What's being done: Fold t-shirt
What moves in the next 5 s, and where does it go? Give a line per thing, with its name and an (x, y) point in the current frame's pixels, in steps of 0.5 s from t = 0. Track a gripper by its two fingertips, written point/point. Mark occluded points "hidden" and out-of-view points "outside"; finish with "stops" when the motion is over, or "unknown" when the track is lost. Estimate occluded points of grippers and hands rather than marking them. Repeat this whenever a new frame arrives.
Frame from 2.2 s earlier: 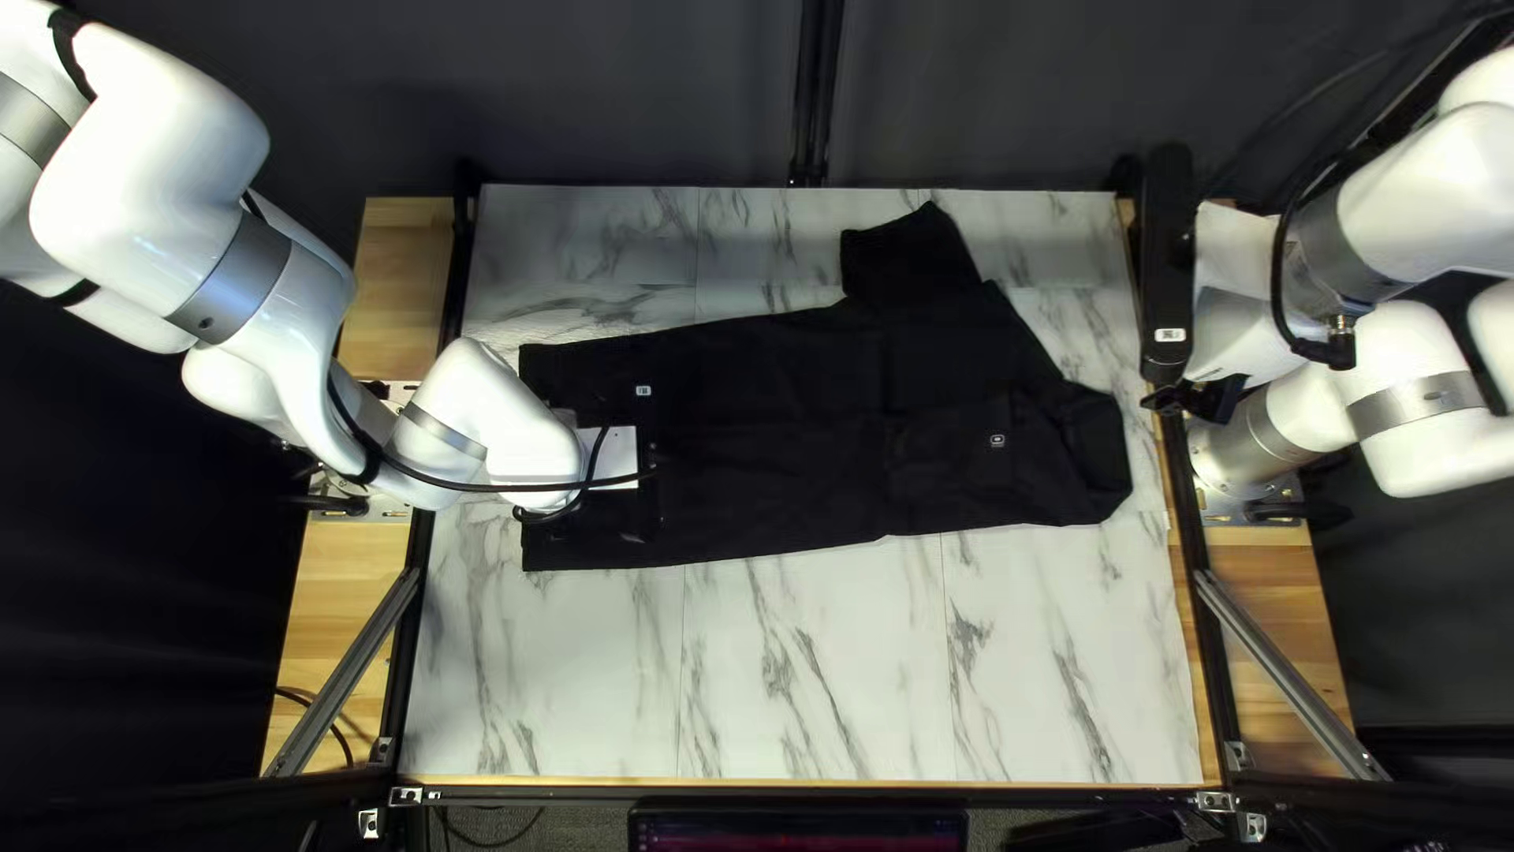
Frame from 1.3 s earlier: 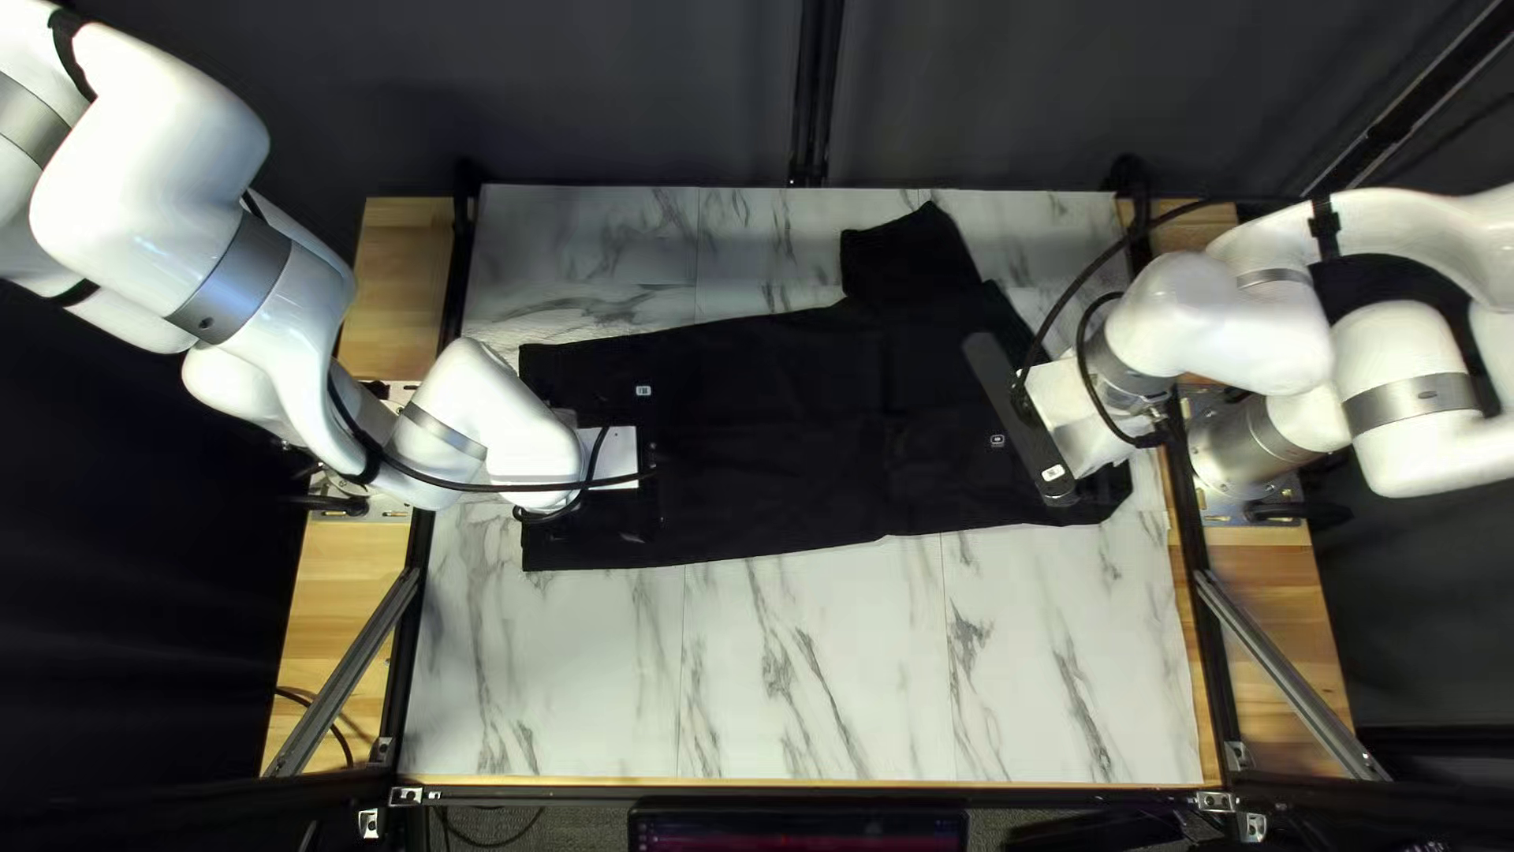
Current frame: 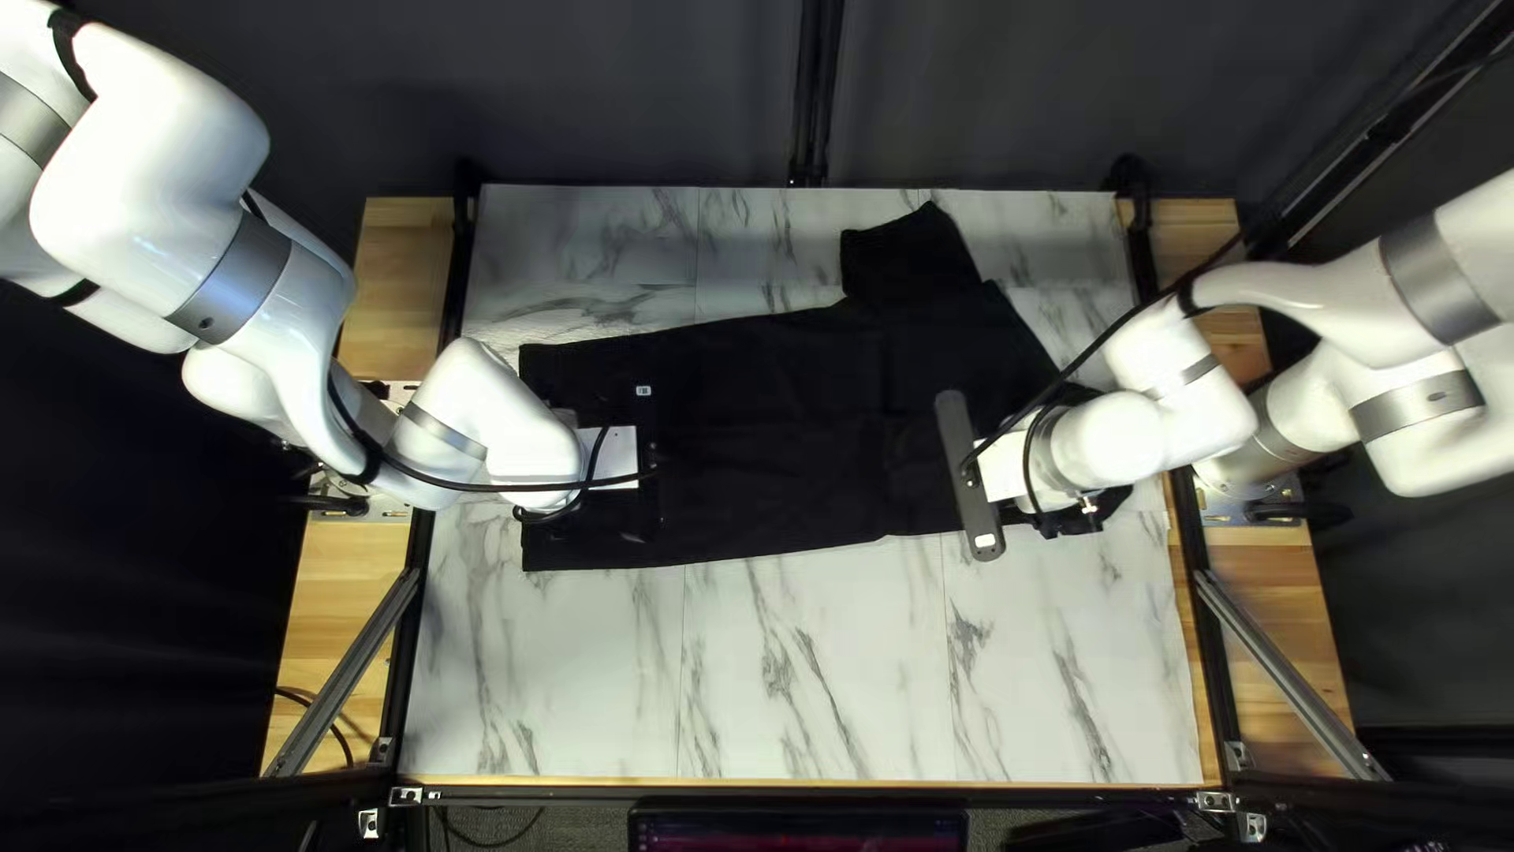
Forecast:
right gripper: (984, 426)/(998, 476) (977, 428)/(989, 471) (984, 447)/(989, 463) (990, 467)/(993, 476) (994, 480)/(998, 492) (999, 475)/(1006, 503) (1025, 439)/(1038, 487) (1079, 381)/(1098, 433) (1133, 324)/(1157, 379) (1154, 301)/(1180, 357) (1154, 301)/(1180, 357)

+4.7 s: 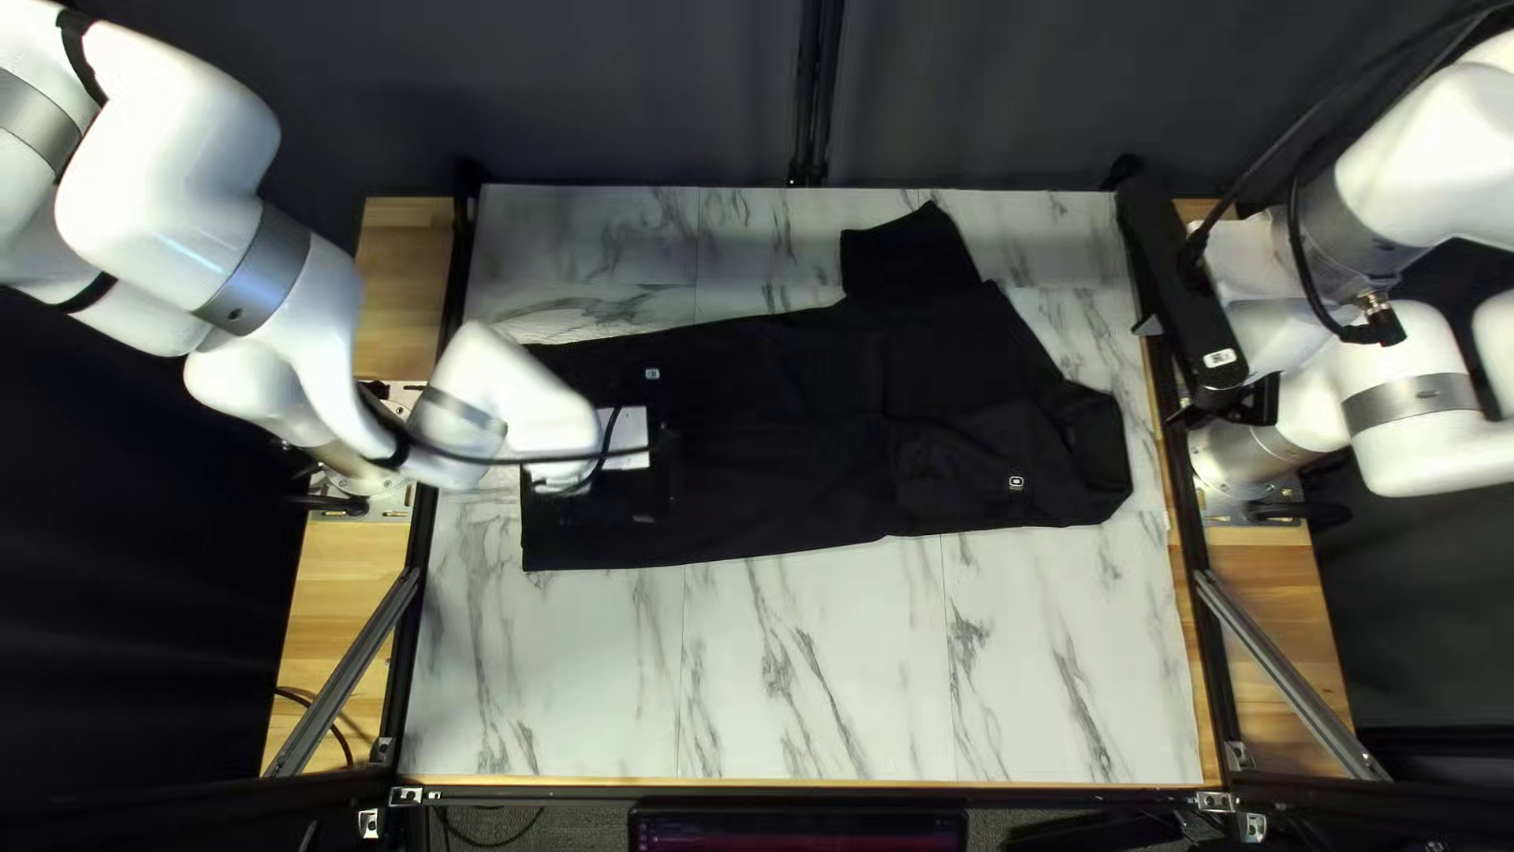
left gripper: (598, 419)/(601, 492) (596, 412)/(598, 485) (587, 414)/(589, 485) (591, 439)/(591, 453) (587, 454)/(587, 464) (585, 454)/(586, 468) (583, 454)/(585, 472) (584, 491)/(583, 529) (571, 515)/(562, 565) (564, 517)/(552, 569) (549, 519)/(538, 564)

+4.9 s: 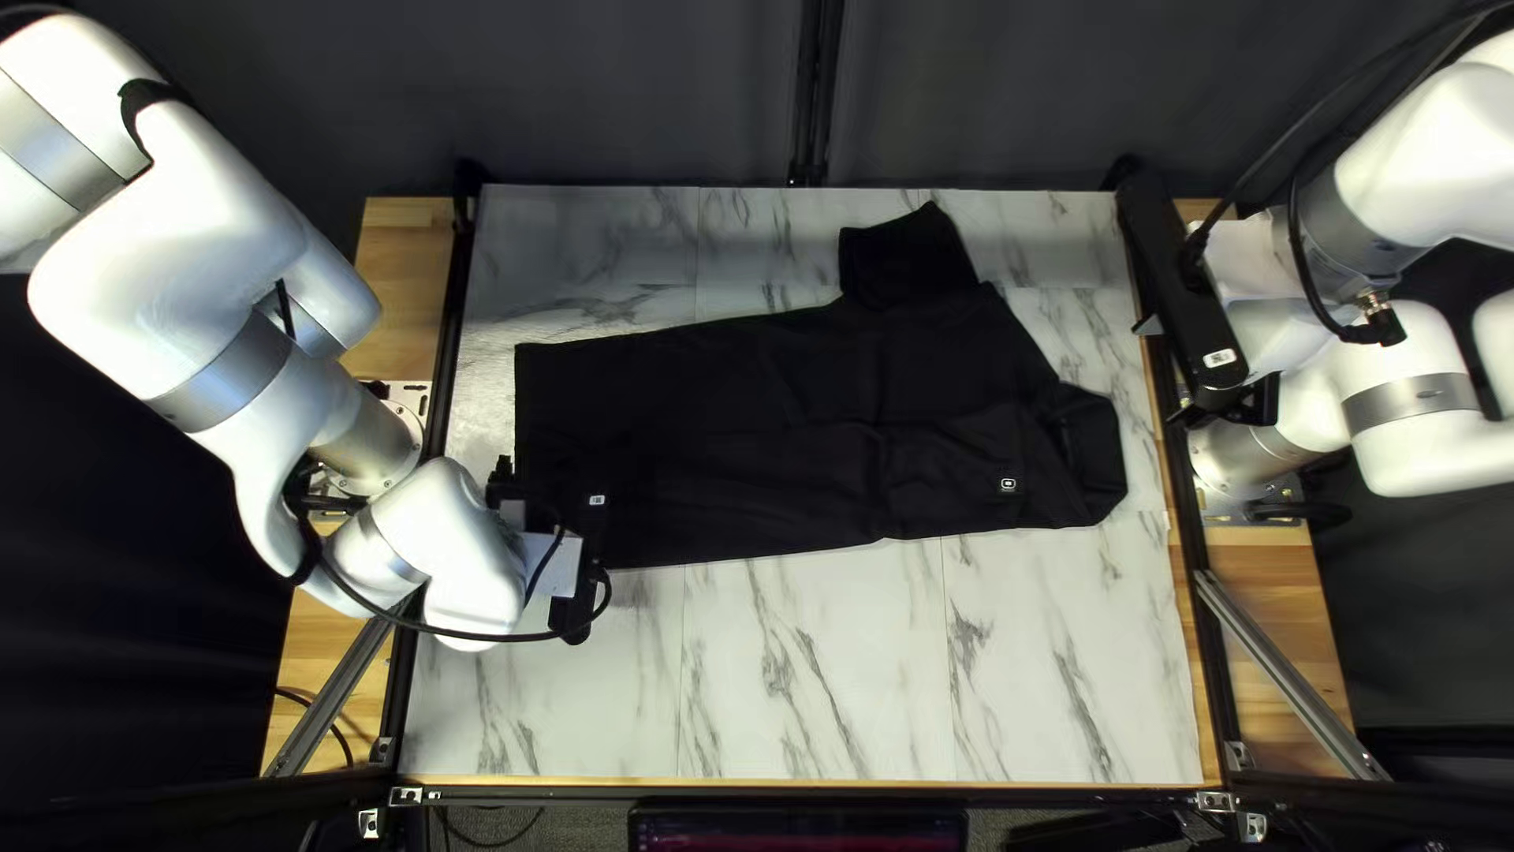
left gripper: (549, 514)/(537, 566) (549, 537)/(543, 558) (545, 551)/(541, 563) (545, 531)/(537, 562) (546, 509)/(534, 559) (542, 512)/(530, 561) (538, 515)/(527, 563) (540, 527)/(532, 556) (538, 546)/(534, 558) (550, 524)/(546, 546) (576, 474)/(569, 518)

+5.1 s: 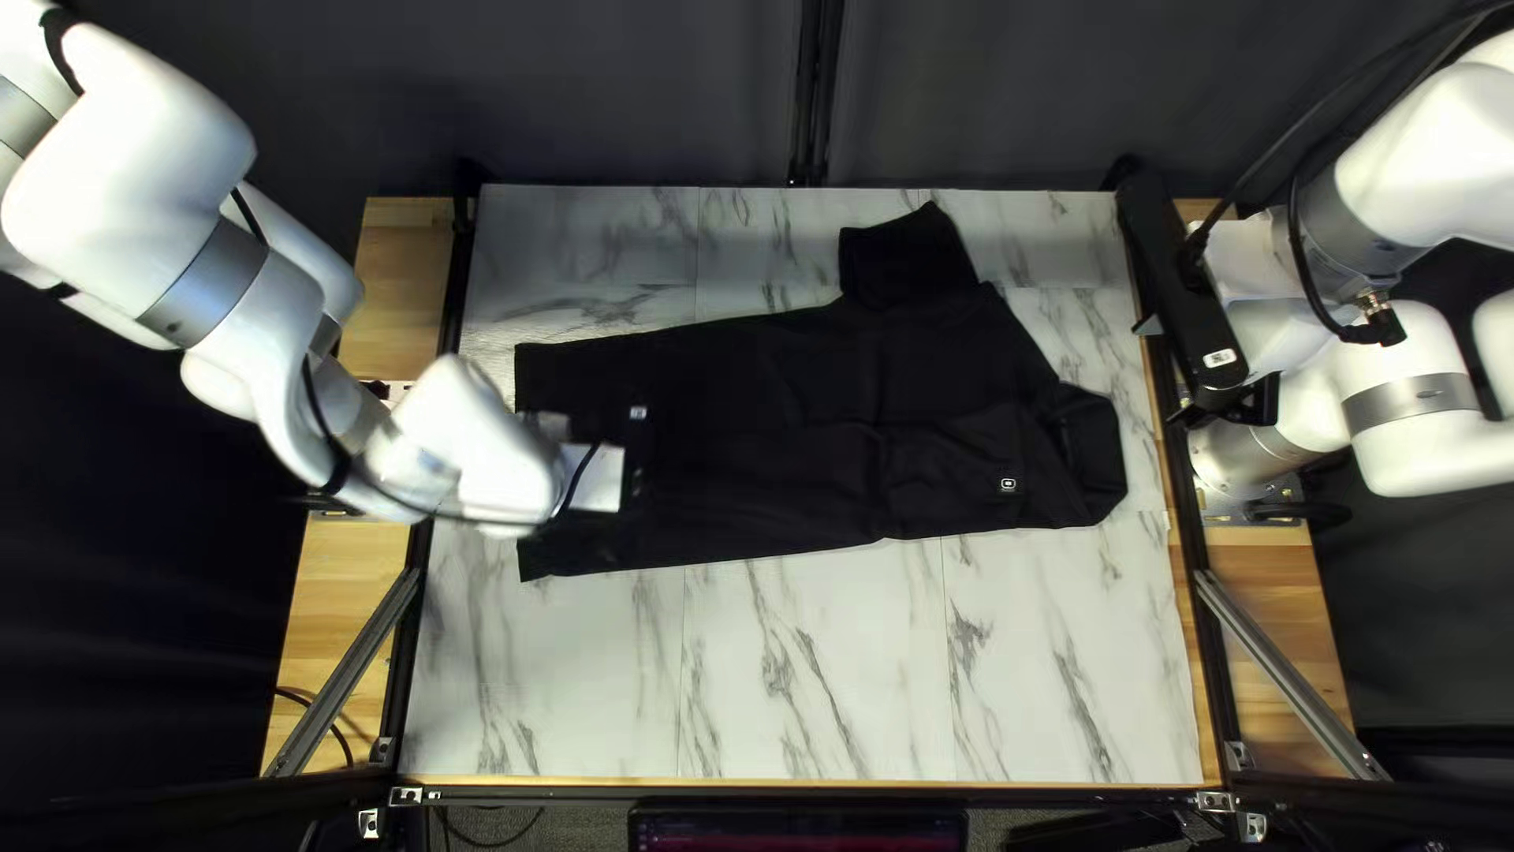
left gripper: (582, 462)/(575, 511) (584, 425)/(584, 477) (580, 419)/(577, 469) (584, 458)/(581, 491) (588, 497)/(586, 513) (600, 527)/(597, 538) (612, 552)/(610, 564) (606, 524)/(601, 554) (594, 483)/(588, 529) (592, 470)/(586, 518) (589, 449)/(584, 499)

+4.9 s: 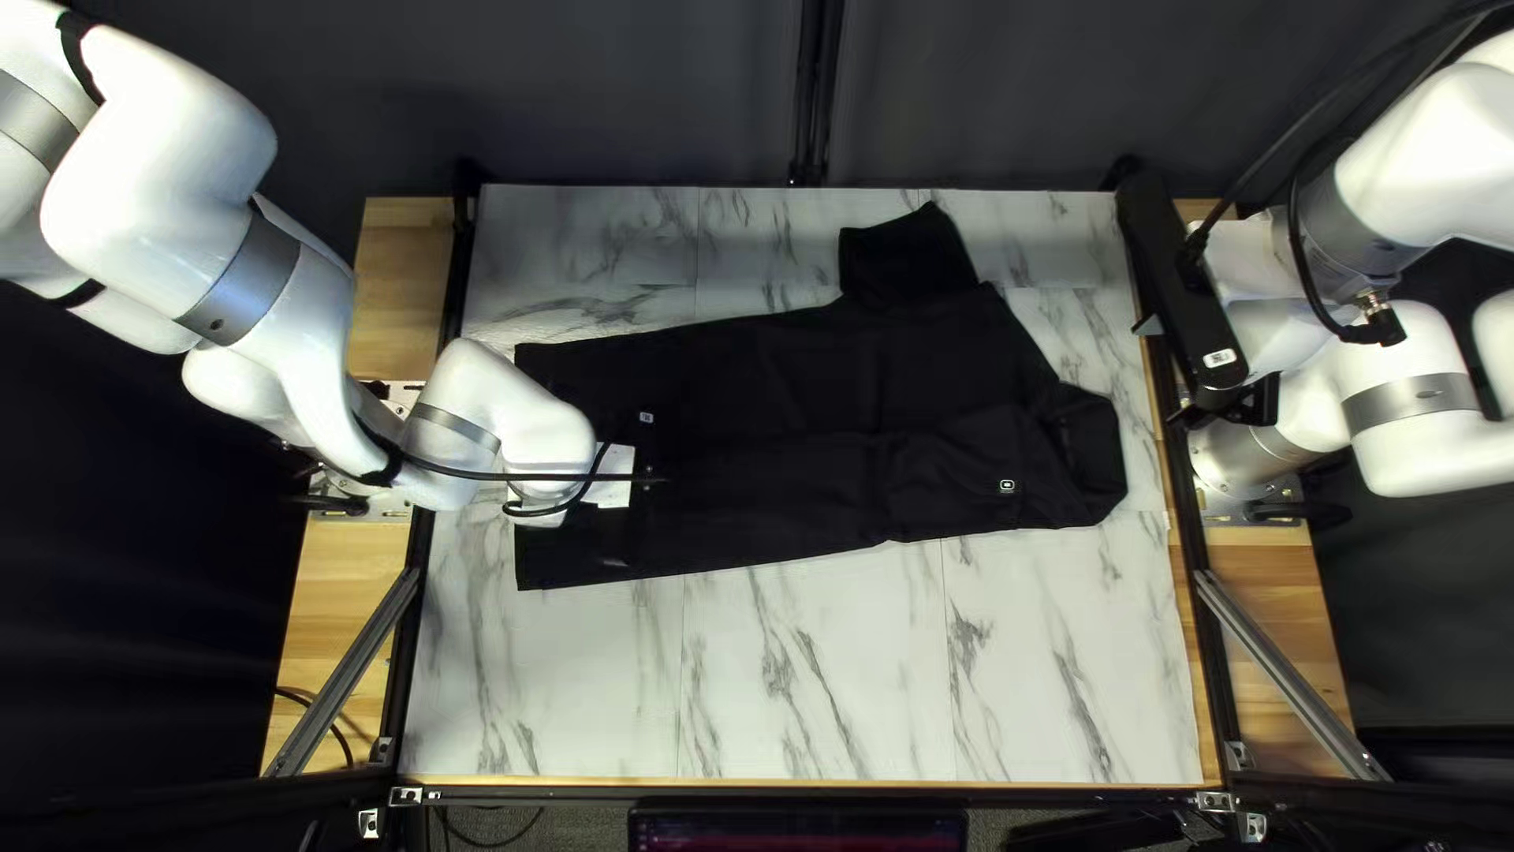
left gripper: (589, 459)/(584, 509) (586, 397)/(586, 448) (574, 354)/(577, 405) (549, 341)/(551, 387) (546, 353)/(546, 371) (564, 394)/(564, 403) (570, 453)/(570, 463) (566, 472)/(566, 482) (561, 478)/(561, 487) stops
right gripper: (1154, 301)/(1180, 357) (1154, 301)/(1180, 357) (1154, 301)/(1180, 357) (1154, 301)/(1180, 357) (1154, 301)/(1180, 357) (1154, 301)/(1180, 357) (1154, 301)/(1180, 357) (1122, 290)/(1150, 353) (1079, 275)/(1109, 348) (1035, 261)/(1069, 343) (983, 243)/(1020, 319)

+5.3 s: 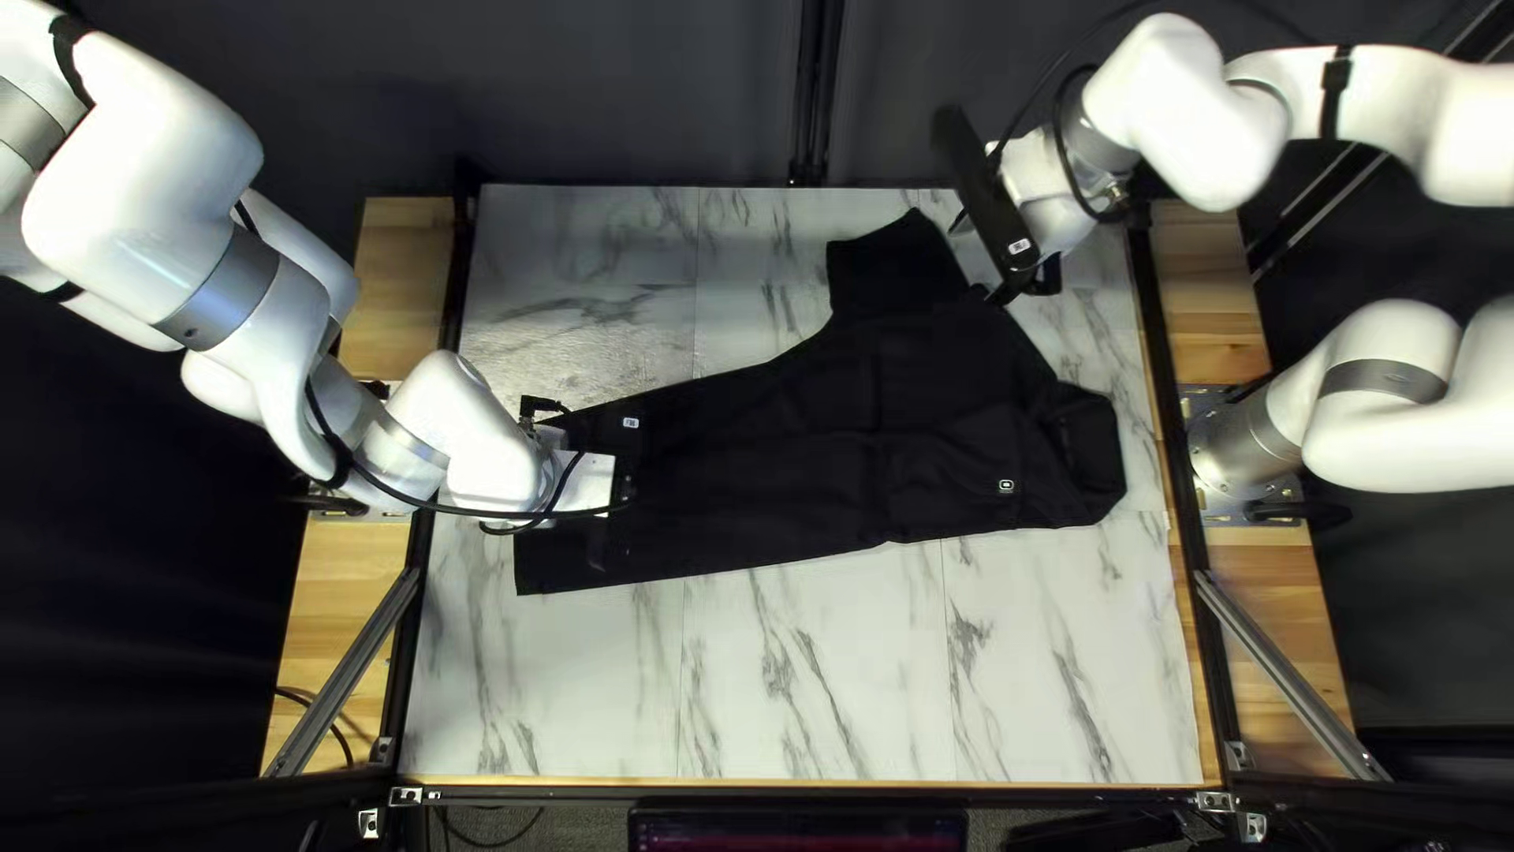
left gripper: (563, 492)/(563, 502) (566, 495)/(566, 504) (568, 497)/(568, 506) (570, 497)/(570, 506) (569, 496)/(569, 506) (560, 490)/(560, 499) (546, 476)/(546, 485) (540, 473)/(540, 483) (533, 471)/(533, 480) stops
right gripper: (949, 232)/(989, 303) (941, 249)/(984, 313) (934, 265)/(978, 322) (937, 281)/(966, 322) (957, 297)/(962, 306) (979, 307)/(984, 316) (1001, 327)/(1005, 336) (1012, 347)/(1016, 356) (1023, 367)/(1026, 377) (1030, 389)/(1033, 398) (1027, 409)/(1029, 419)

